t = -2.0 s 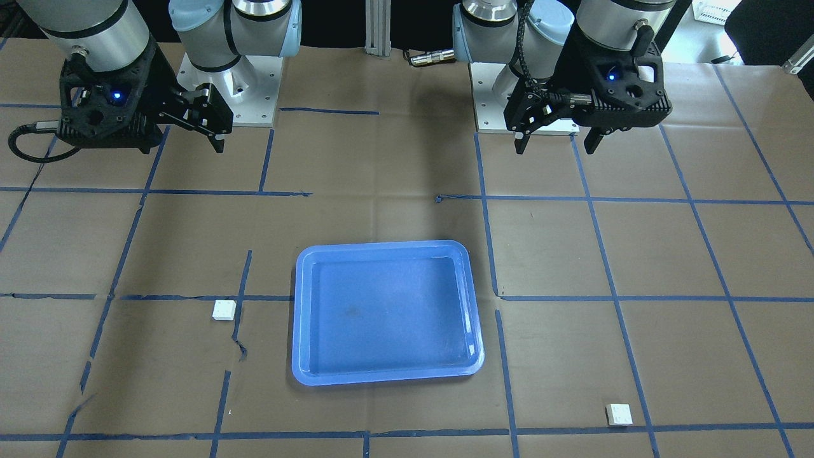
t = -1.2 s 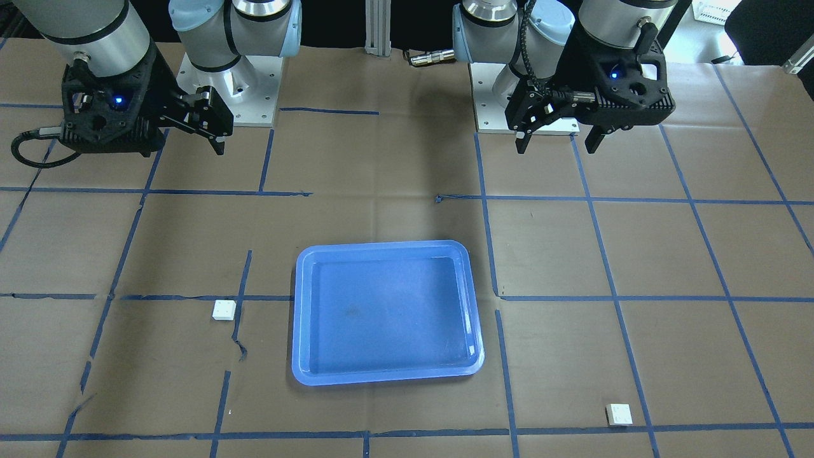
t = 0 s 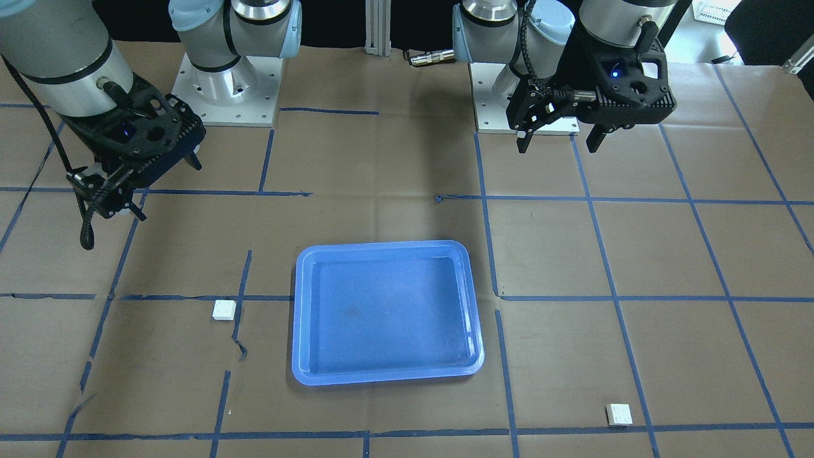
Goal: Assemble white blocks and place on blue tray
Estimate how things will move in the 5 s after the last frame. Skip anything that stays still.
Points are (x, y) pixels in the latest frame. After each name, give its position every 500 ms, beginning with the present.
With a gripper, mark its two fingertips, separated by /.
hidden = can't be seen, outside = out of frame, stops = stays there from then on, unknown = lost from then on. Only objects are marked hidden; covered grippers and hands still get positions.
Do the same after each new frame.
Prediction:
robot's left gripper: (586, 149)/(522, 149) (589, 154)/(526, 154) (621, 204)/(563, 203) (647, 296)/(594, 296) (658, 378)/(606, 379) (651, 407)/(601, 405) (645, 421)/(596, 418) (634, 422)/(595, 420) (627, 421)/(608, 419) (586, 404)/(567, 395) (483, 359)/(472, 342)
robot's right gripper: (195, 169)/(144, 215) (163, 201)/(139, 257) (145, 234)/(132, 292) (177, 260)/(163, 313) (207, 279)/(194, 327) (223, 279)/(214, 323) (226, 280)/(217, 324) (226, 280)/(218, 323) (227, 282)/(220, 322) (230, 289)/(224, 319) (227, 298)/(224, 315)

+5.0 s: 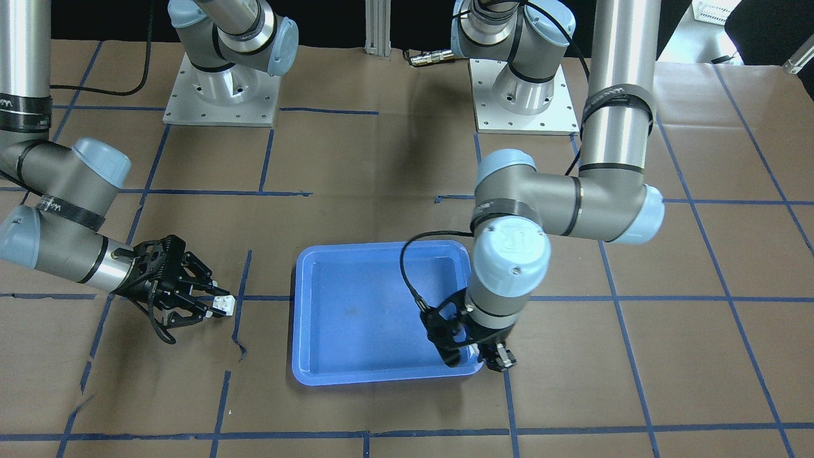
white block: (224, 305) (206, 302) (197, 299) (209, 295) (220, 290) (264, 294) (323, 303) (345, 302) (368, 302) (378, 300) (381, 298)
robot's left gripper: (483, 359)/(472, 342) (405, 323)/(402, 306) (393, 310)/(392, 294) (392, 308)/(392, 292) (390, 311)/(389, 282) (415, 278)/(412, 240) (489, 199)/(471, 161) (536, 173)/(488, 147) (553, 152)/(491, 149) (565, 145)/(503, 150) (564, 145)/(502, 147)
robot's right gripper: (227, 298)/(224, 315) (208, 304)/(203, 322) (198, 287)/(192, 306) (201, 279)/(196, 299) (224, 278)/(220, 297) (249, 284)/(245, 303) (326, 295)/(324, 314) (373, 306)/(372, 324) (377, 297)/(375, 314) (384, 291)/(383, 307) (385, 289)/(385, 305)

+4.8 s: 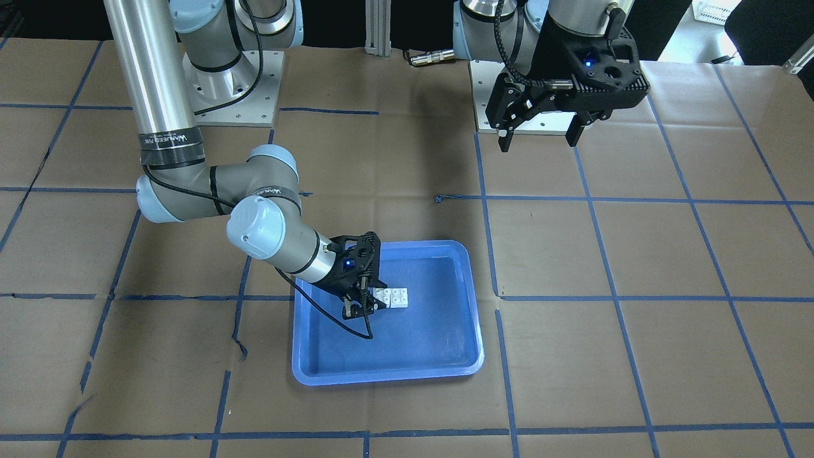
robot's left gripper: (567, 145)/(505, 149) (565, 146)/(502, 144) (578, 148)/(515, 146) (592, 144)/(529, 144) (592, 143)/(529, 143) (591, 142)/(529, 142) (587, 145)/(525, 145) (590, 142)/(528, 142) stops
robot's right gripper: (385, 289)/(384, 306) (388, 287)/(387, 303) (389, 286)/(389, 303) (390, 288)/(389, 304) (390, 288)/(389, 304) (390, 286)/(389, 307) (390, 286)/(388, 313) (368, 287)/(358, 334) (305, 264)/(276, 312) (259, 217)/(206, 250) (237, 172)/(173, 181)

